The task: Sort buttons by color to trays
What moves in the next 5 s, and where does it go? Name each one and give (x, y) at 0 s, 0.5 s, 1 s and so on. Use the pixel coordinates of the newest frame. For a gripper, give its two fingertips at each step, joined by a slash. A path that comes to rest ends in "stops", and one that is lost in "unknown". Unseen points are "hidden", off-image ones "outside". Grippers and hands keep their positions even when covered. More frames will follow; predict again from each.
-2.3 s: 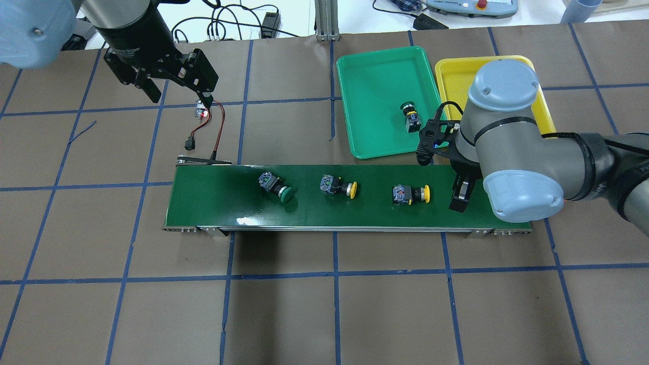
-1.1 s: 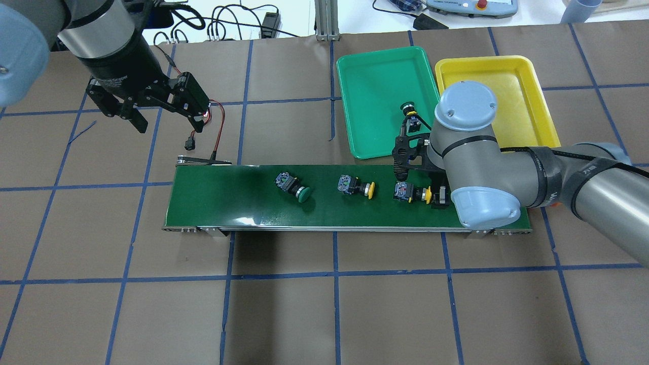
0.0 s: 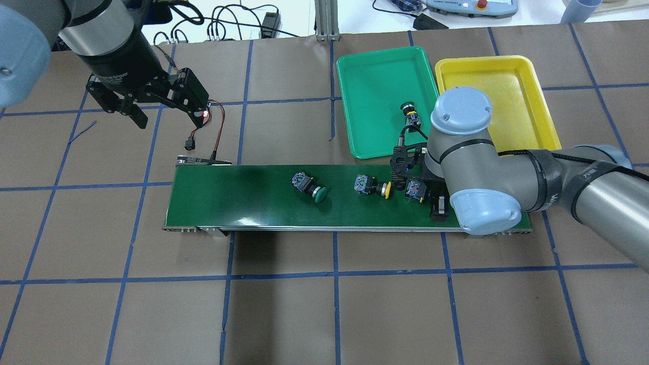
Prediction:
yellow push button: (423, 192) (439, 174) (462, 142) (484, 115) (492, 116) hidden (492, 116) hidden hidden hidden hidden
yellow push button: (372, 187) (380, 187) (387, 187) (395, 187) (403, 187) (411, 187) (418, 187) (426, 187) (433, 186) (439, 183) (453, 167)
green push button: (309, 187) (316, 187) (324, 187) (331, 187) (339, 187) (346, 187) (354, 187) (361, 187) (368, 187) (377, 186) (384, 186)
robot's right gripper: (435, 215)/(435, 186) (441, 202)/(442, 189) (468, 146)/(470, 135) (498, 116)/(499, 105) (500, 115)/(502, 91) (483, 153)/(484, 122) (471, 198)/(473, 162) (452, 204)/(455, 169) (448, 201)/(452, 169) (448, 193)/(450, 179) (458, 161)/(460, 149)

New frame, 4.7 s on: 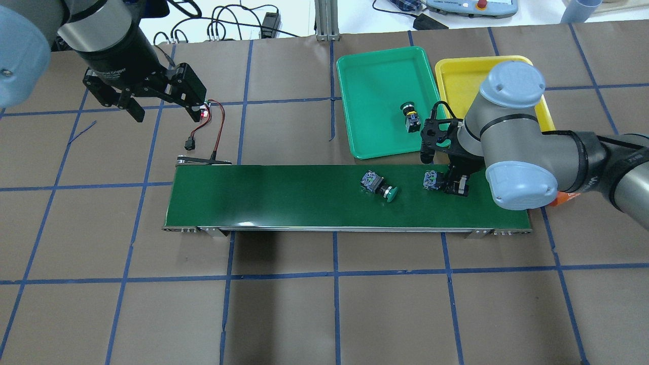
yellow push button: (441, 181) (459, 159) (476, 137) (485, 127) hidden hidden hidden hidden hidden hidden (485, 127)
green push button: (379, 186) (387, 186) (394, 186) (402, 186) (409, 186) (417, 186) (423, 177) (427, 160) (414, 144) (391, 130) (369, 115)
robot's left gripper: (145, 118)/(197, 118) (146, 117)/(197, 116) (147, 119)/(199, 114) (148, 118)/(200, 113) (146, 115)/(198, 109) (143, 115)/(196, 109) (141, 111)/(194, 105) (140, 109)/(193, 103) (140, 109)/(193, 103) (140, 108)/(193, 102) (142, 103)/(194, 98)
robot's right gripper: (449, 188)/(450, 176) (468, 142)/(470, 131) (491, 129)/(494, 118) (483, 140)/(491, 111) (444, 180)/(460, 150) (418, 196)/(435, 165) (419, 196)/(433, 172) (425, 180)/(432, 167) (410, 121)/(417, 108) (383, 98)/(395, 76) (392, 97)/(412, 66)

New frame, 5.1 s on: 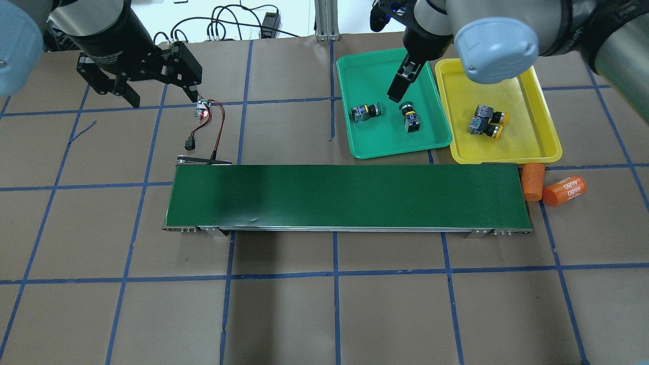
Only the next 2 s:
robot's left gripper: (141, 103)/(194, 98) (139, 107)/(192, 102) (127, 116)/(181, 109) (125, 118)/(179, 112) (126, 125)/(181, 119)
robot's right gripper: (395, 98)/(416, 66) (419, 135)/(458, 109) (424, 134)/(476, 121) (424, 128)/(476, 116) (424, 127)/(476, 115)

